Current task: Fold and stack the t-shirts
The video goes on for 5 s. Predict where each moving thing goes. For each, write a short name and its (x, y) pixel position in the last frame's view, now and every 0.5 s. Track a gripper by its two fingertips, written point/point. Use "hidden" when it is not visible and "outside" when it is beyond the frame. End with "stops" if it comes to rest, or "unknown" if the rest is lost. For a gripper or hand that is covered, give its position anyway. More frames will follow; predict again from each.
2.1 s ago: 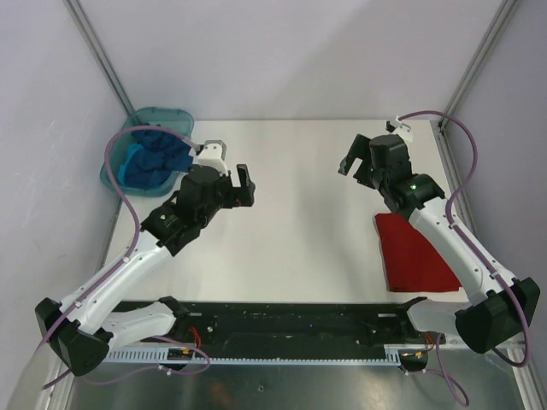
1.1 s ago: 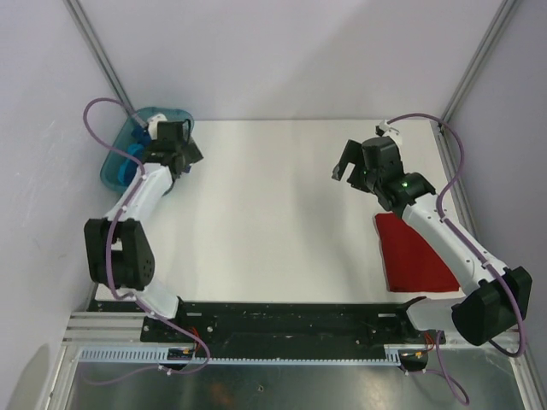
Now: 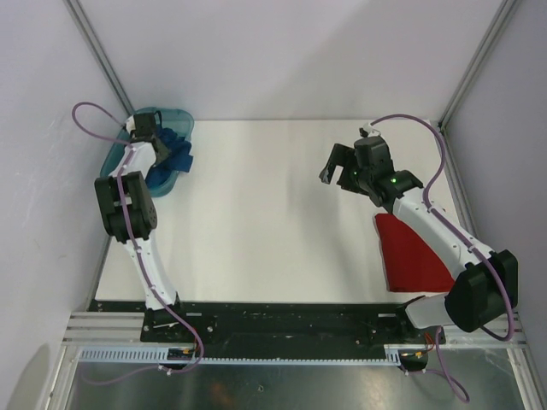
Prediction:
navy blue t-shirt: (163, 157) (173, 144) (193, 142) (255, 191) (294, 221) (294, 221) (294, 221) (295, 220) (293, 216) (286, 215) (281, 215)
robot's left gripper: (161, 160)/(161, 160) (153, 124)/(153, 124) (194, 88)/(194, 88) (261, 125)/(266, 125) (249, 186)/(271, 184) (261, 234)/(272, 235) (305, 268)/(315, 275) (307, 265)/(313, 269) (262, 228)/(262, 228) (223, 214)/(223, 214) (207, 208)/(207, 208)
robot's right gripper: (322, 176)/(348, 183) (319, 174)/(346, 182) (327, 166)/(354, 174) (339, 163)/(367, 173) (336, 195)/(363, 203) (317, 227)/(341, 230) (350, 204)/(373, 215) (350, 211)/(372, 222) (337, 223)/(355, 229) (326, 228)/(340, 233) (334, 227)/(339, 229)

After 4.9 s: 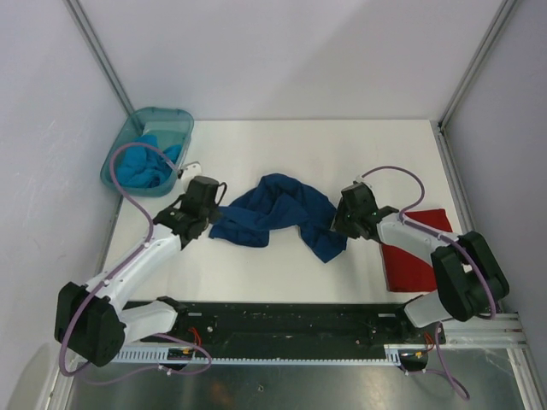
navy blue t-shirt: (281, 215) (279, 212) (279, 212) (279, 212) (281, 207) (292, 184) (289, 183) (283, 184) (277, 185) (273, 187) (279, 188)
robot's left gripper: (210, 209)/(210, 209) (197, 204)/(197, 204) (198, 205)/(198, 205) (199, 205)/(199, 205) (198, 200)/(198, 200) (183, 166)/(183, 166) (182, 116)/(182, 116) (173, 33)/(173, 33) (184, 150)/(184, 150) (189, 217)/(194, 214) (189, 211)/(200, 202)
robot's right gripper: (331, 228)/(339, 231) (351, 195)/(351, 195) (336, 202)/(351, 206) (321, 225)/(336, 226) (334, 220)/(334, 220) (392, 152)/(392, 152) (385, 124)/(385, 124) (397, 46)/(397, 46) (362, 157)/(362, 157) (328, 208)/(346, 214) (361, 222)/(372, 229)

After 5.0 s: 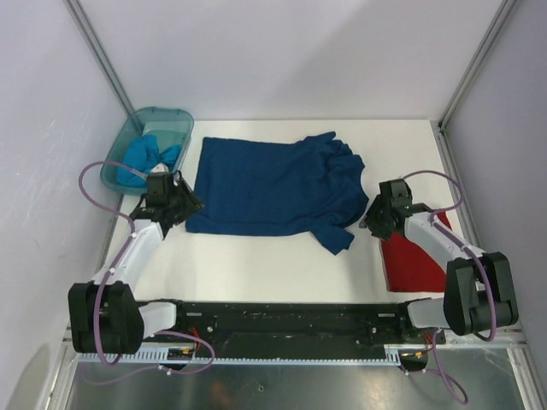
robot's left gripper: (190, 212)/(201, 203) (195, 217)/(204, 210) (186, 222)/(192, 216) (182, 226)/(188, 220) (182, 219)/(184, 217) (182, 219)/(185, 216) (183, 218)/(186, 215) (183, 217)/(186, 214) (182, 223)/(187, 219) (183, 232)/(188, 227) (180, 226)/(187, 219)
robot's right gripper: (361, 226)/(372, 232) (377, 231)/(386, 239) (339, 240)/(352, 244) (335, 251)/(337, 251) (310, 249)/(310, 249) (296, 249)/(314, 248) (351, 237)/(357, 240) (341, 235)/(347, 238) (343, 235)/(343, 235) (372, 235)/(372, 235) (372, 237)/(372, 237)

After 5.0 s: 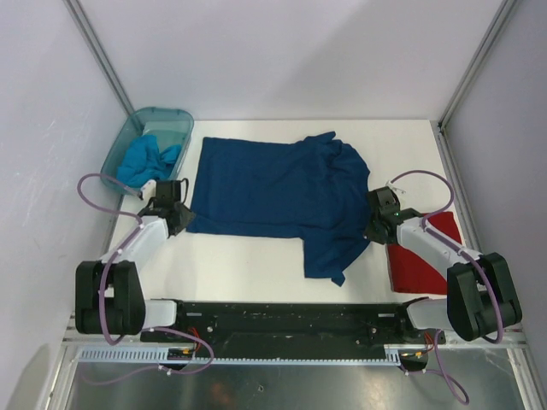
robot's left gripper: (180, 225)/(187, 218) (183, 221)/(190, 213) (187, 215)/(187, 215) (181, 235)/(181, 235) (181, 251)/(186, 245) (182, 257)/(187, 250) (184, 256)/(188, 250) (183, 256)/(189, 248) (183, 257)/(190, 248) (182, 256)/(189, 246) (184, 246)/(184, 246)
robot's right gripper: (372, 237)/(372, 237) (371, 238)/(371, 238) (372, 238)/(372, 238) (380, 237)/(380, 237) (364, 240)/(374, 243) (354, 271)/(365, 275) (357, 260)/(366, 264) (379, 252)/(379, 252) (373, 262)/(377, 265) (360, 270)/(368, 276) (359, 277)/(370, 283)

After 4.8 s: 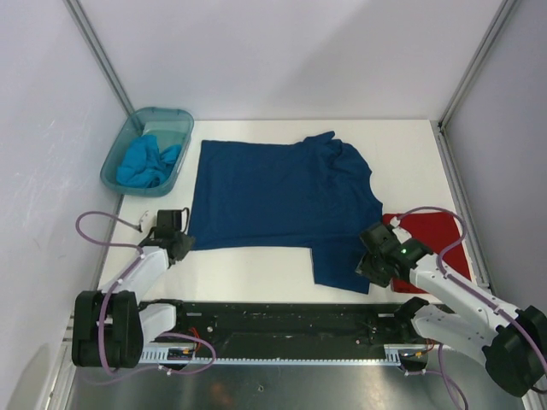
robot's left gripper: (184, 248)/(187, 244) (171, 241)/(171, 241) (169, 244)/(169, 244) (168, 242)/(168, 242) (169, 247)/(169, 247) (169, 247)/(169, 247) (169, 247)/(169, 247) (169, 247)/(169, 247) (171, 245)/(171, 245) (153, 190)/(153, 190) (119, 154)/(119, 154)
robot's right gripper: (359, 273)/(370, 280) (363, 273)/(374, 280) (372, 247)/(381, 255) (361, 247)/(369, 254) (359, 244)/(367, 251) (359, 245)/(367, 251) (361, 247)/(370, 254) (360, 248)/(368, 254) (365, 251)/(365, 251) (396, 194)/(396, 194) (434, 162)/(434, 162)

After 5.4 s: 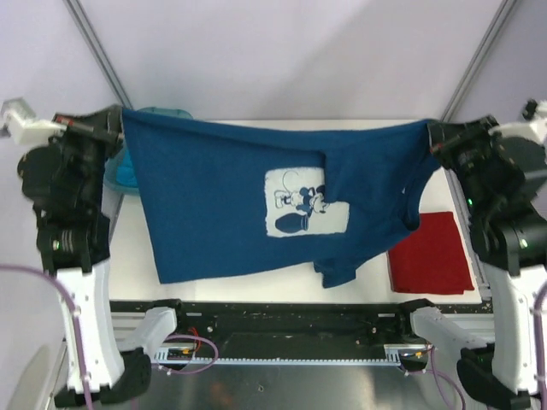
navy blue t-shirt: (277, 197) (293, 117) (301, 122) (298, 177) (295, 180) (291, 183) (291, 184) (291, 186) (290, 192) (289, 198) (287, 202)
robot's left gripper: (117, 104)/(117, 104) (150, 30)/(150, 30) (162, 89)/(162, 89) (182, 206)/(182, 206) (180, 208)/(180, 208) (180, 212)/(180, 212) (180, 211)/(180, 211) (179, 218)/(179, 218) (179, 231)/(179, 231) (178, 242)/(178, 242) (179, 246)/(179, 246)
robot's right gripper: (431, 122)/(431, 122) (411, 60)/(411, 60) (415, 110)/(415, 110) (381, 205)/(381, 205) (372, 206)/(384, 214) (360, 248)/(372, 254) (354, 259)/(362, 263) (361, 257)/(361, 257) (368, 269)/(368, 269) (375, 270)/(375, 270) (371, 265)/(371, 265)

